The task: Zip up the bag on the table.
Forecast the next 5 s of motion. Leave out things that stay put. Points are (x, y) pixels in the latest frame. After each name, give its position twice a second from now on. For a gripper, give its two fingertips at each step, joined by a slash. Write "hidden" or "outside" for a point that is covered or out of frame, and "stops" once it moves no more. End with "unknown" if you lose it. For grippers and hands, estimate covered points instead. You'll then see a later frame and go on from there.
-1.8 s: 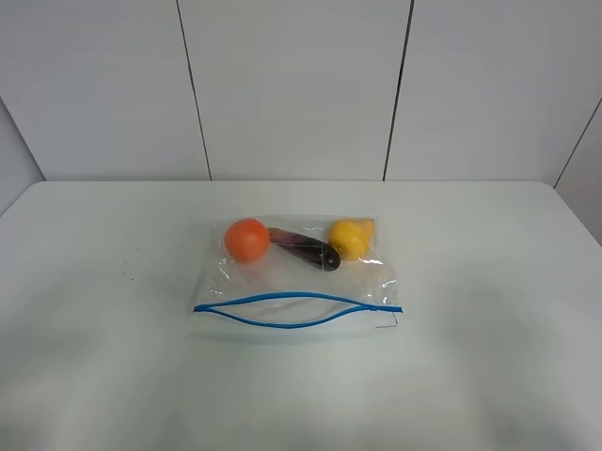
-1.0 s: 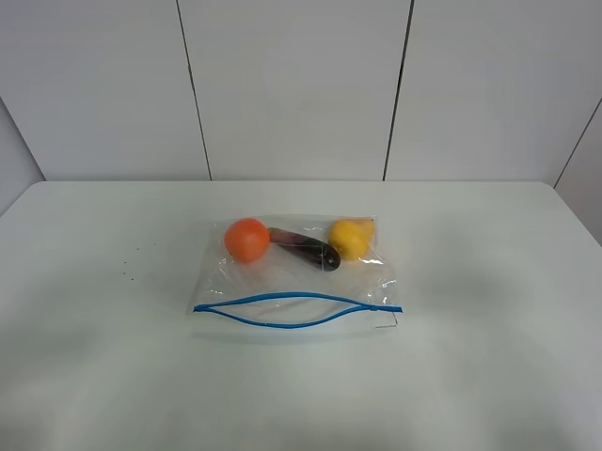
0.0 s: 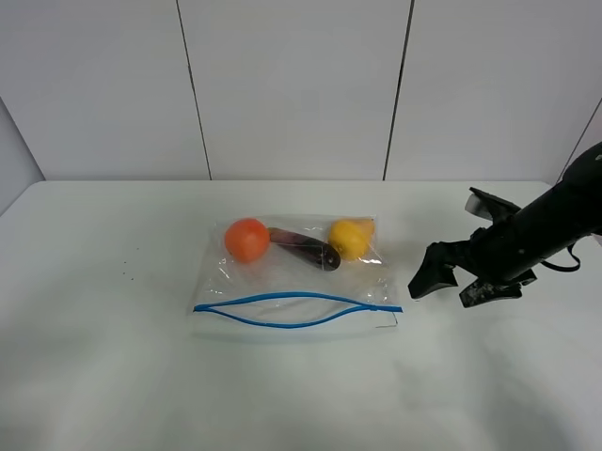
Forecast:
clear zip bag with blue seal: (296, 272) (296, 272) (296, 272) (296, 272) (296, 272) (296, 272) (295, 271) (292, 263) (280, 239) (280, 229) (279, 225)
round orange fruit: (246, 240) (246, 240) (246, 240) (246, 240) (246, 240) (246, 240) (246, 239) (247, 234) (250, 223) (252, 219) (252, 217)
dark purple eggplant: (308, 249) (308, 249) (308, 249) (308, 249) (308, 249) (308, 249) (307, 248) (305, 247) (297, 242) (293, 244) (291, 245)
yellow pear: (351, 239) (351, 239) (351, 239) (351, 239) (351, 239) (351, 239) (350, 239) (350, 239) (347, 242) (340, 255) (337, 260)
right gripper: (412, 295)/(464, 304) (396, 289)/(436, 302) (380, 282)/(408, 301) (372, 276)/(389, 297) (372, 276)/(384, 296) (375, 282)/(384, 297) (378, 288)/(383, 297) (377, 281)/(380, 286) (362, 245)/(363, 251) (348, 231)/(349, 236) (342, 225)/(343, 230)

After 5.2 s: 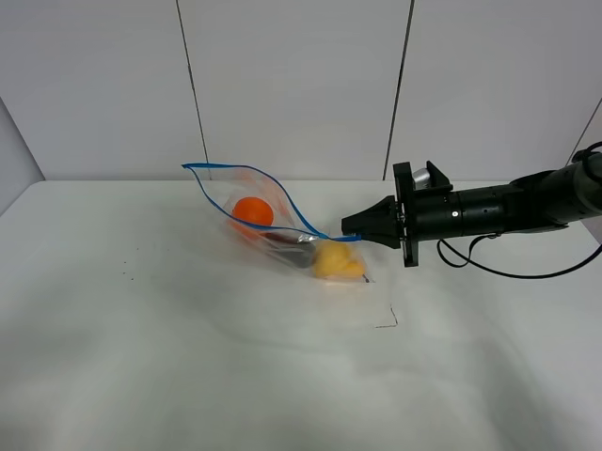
left gripper: outside outside outside (131, 136)/(152, 200) (267, 157)/(280, 219) (320, 181)/(327, 238) (347, 198)/(348, 251) (349, 220)/(347, 252) (342, 223)/(342, 239) (340, 232)/(340, 235) (331, 230)/(331, 234)

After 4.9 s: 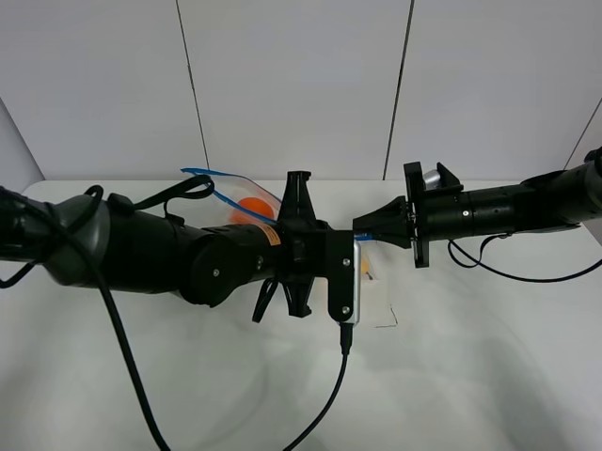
round orange fruit: (251, 218) hidden (244, 222) (241, 222) stops
left gripper: (338, 233)/(338, 237) (297, 216)/(297, 220) (237, 193)/(237, 197) (200, 185)/(200, 188) (188, 183)/(188, 187) (181, 183)/(181, 188) (167, 176)/(165, 194) (147, 166)/(152, 187) (136, 181)/(143, 196) (116, 209)/(91, 218) (95, 237)/(41, 241)

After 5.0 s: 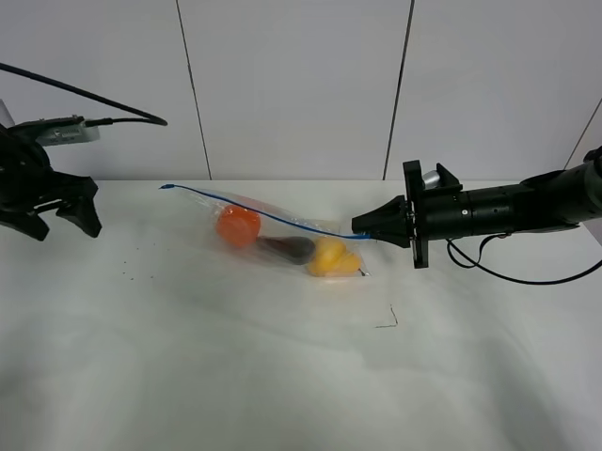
clear zip bag with blue seal: (275, 233) (275, 233) (275, 234) (275, 234) (275, 234) (275, 234) (270, 243) (256, 292) (254, 299) stops
round orange fruit: (238, 225) (238, 225) (238, 226) (238, 226) (238, 226) (238, 226) (236, 232) (224, 250) (225, 257) stops
dark purple eggplant: (285, 248) (285, 248) (285, 248) (285, 248) (285, 248) (285, 248) (284, 252) (275, 272) stops
yellow pear: (333, 258) (333, 258) (333, 258) (333, 258) (333, 258) (333, 258) (333, 259) (328, 279) stops
left gripper: (97, 235)/(43, 239) (80, 265)/(16, 269) (26, 351)/(0, 357) outside outside outside outside outside outside outside outside
right gripper: (353, 224)/(354, 229) (353, 224)/(354, 229) (353, 225)/(354, 230) (353, 225)/(354, 230) (353, 225)/(354, 230) (353, 225)/(354, 230) (350, 224)/(361, 252) (392, 233)/(434, 254) (435, 242)/(489, 249) (487, 297)/(555, 292) (520, 357)/(598, 348)

